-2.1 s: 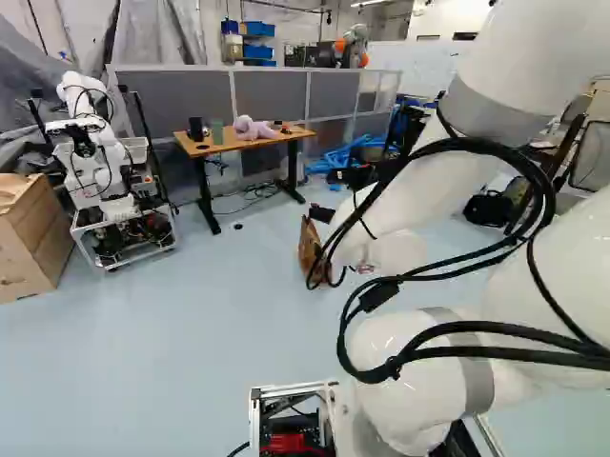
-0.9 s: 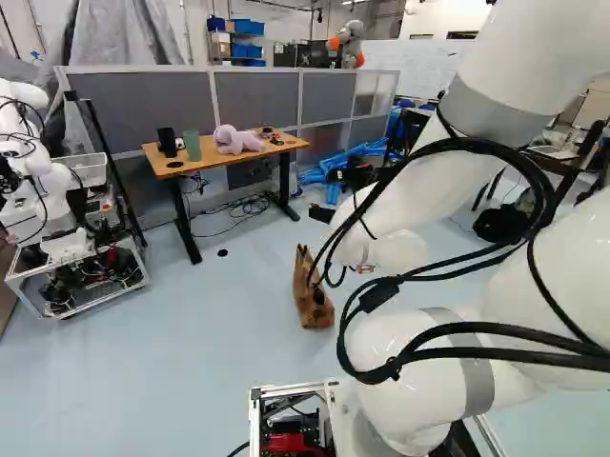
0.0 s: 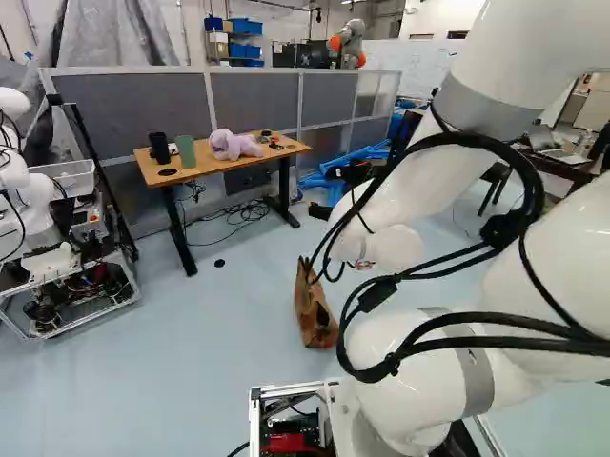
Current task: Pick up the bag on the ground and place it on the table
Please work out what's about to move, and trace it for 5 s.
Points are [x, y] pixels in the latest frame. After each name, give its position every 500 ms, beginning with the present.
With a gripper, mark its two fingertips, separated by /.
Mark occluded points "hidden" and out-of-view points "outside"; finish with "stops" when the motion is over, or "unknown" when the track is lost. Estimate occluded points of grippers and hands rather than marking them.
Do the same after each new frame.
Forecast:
robot's right gripper: [314, 208]/[355, 208] [314, 210]/[352, 211] [310, 220]/[347, 223] [305, 230]/[339, 235] [305, 240]/[339, 246] [304, 247]/[338, 253] [303, 253]/[336, 258] [302, 256]/[334, 261] [301, 264]/[333, 266] [301, 272]/[331, 269] [300, 279]/[330, 275]

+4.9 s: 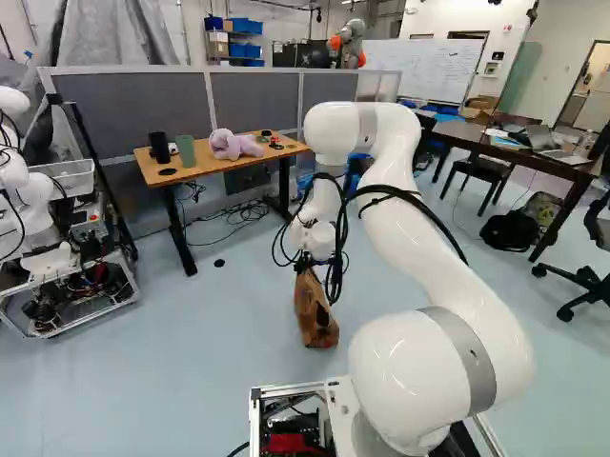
robot's right gripper: [300, 277]/[330, 274] [300, 283]/[329, 280] [299, 289]/[328, 285] [299, 294]/[327, 290] [299, 299]/[327, 296] [298, 303]/[325, 300] [294, 305]/[321, 301] [299, 304]/[313, 302] [306, 301]/[307, 301] [307, 296]/[308, 296] [307, 291]/[308, 291]

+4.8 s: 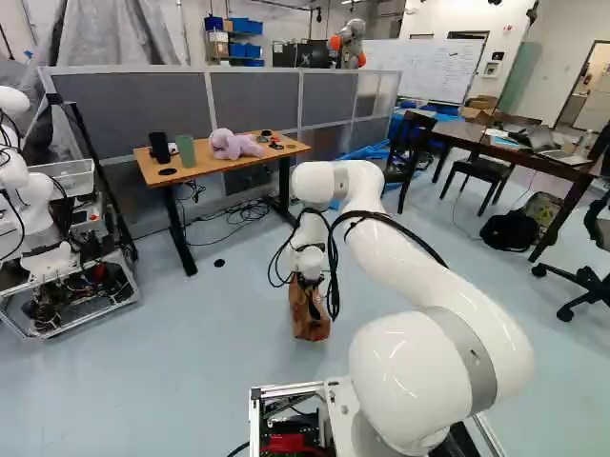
brown paper bag: [309, 303] [310, 299] [310, 294] [311, 289] [311, 285] [311, 281] [311, 278] [311, 274] [310, 268] [308, 258] [307, 251]
robot's right gripper: [307, 293]/[308, 293] [308, 288]/[309, 288] [308, 283]/[309, 283] [309, 278]/[310, 278] [309, 275]/[310, 275] [310, 272]/[311, 272] [310, 267]/[311, 267] [309, 265]/[310, 265] [308, 260]/[309, 260] [307, 248]/[308, 248] [307, 241]/[308, 241]

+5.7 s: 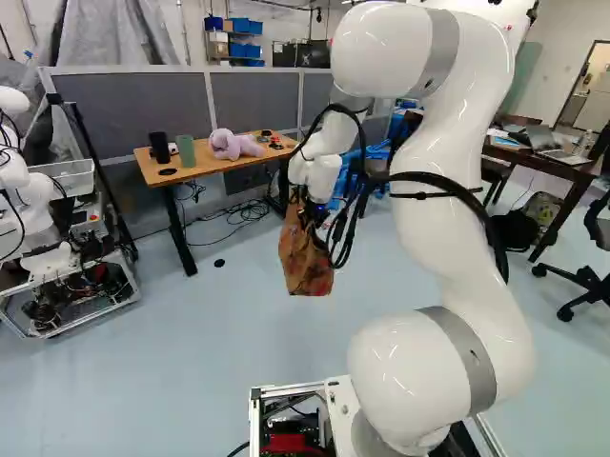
brown paper bag: [306, 246] [305, 242] [306, 234] [305, 225] [305, 217] [304, 210] [303, 203] [301, 195] [301, 186] [301, 177] [301, 168]
robot's right gripper: [304, 241]/[305, 241] [304, 238]/[305, 238] [304, 230]/[305, 230] [305, 222]/[306, 222] [305, 214]/[306, 214] [304, 207]/[305, 208] [302, 200]/[303, 200] [300, 192]/[302, 192] [301, 182]/[302, 183] [299, 174]/[300, 174] [300, 165]/[302, 165]

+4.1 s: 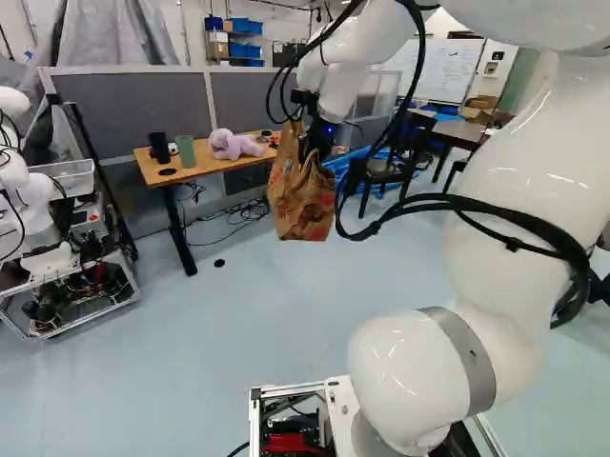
brown paper bag: [301, 183] [301, 174] [303, 166] [314, 160] [325, 153] [330, 142] [331, 130] [331, 124] [331, 117] stops
robot's right gripper: [301, 180]/[302, 180] [298, 171]/[300, 171] [303, 163]/[304, 163] [311, 156]/[313, 156] [321, 150]/[322, 150] [323, 139]/[324, 139] [324, 130]/[325, 130] [323, 123]/[325, 123] [323, 117]/[324, 117] stops

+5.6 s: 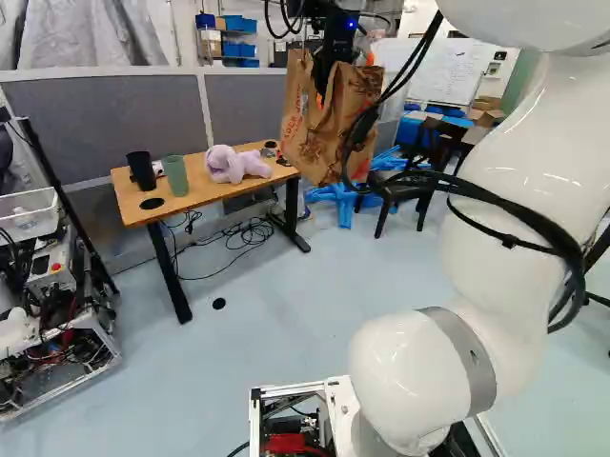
brown paper bag: [331, 117] [331, 117] [331, 117] [330, 117] [330, 117] [330, 117] [330, 117] [330, 117] [329, 118] [324, 121] [314, 130]
robot's right gripper: [323, 117]/[324, 117] [323, 117]/[324, 117] [323, 117]/[324, 117] [323, 117]/[324, 117] [323, 117]/[324, 117] [323, 117]/[324, 117] [323, 117]/[324, 117] [323, 117]/[324, 117] [322, 117]/[323, 117] [318, 119]/[319, 119] [309, 128]/[310, 127]

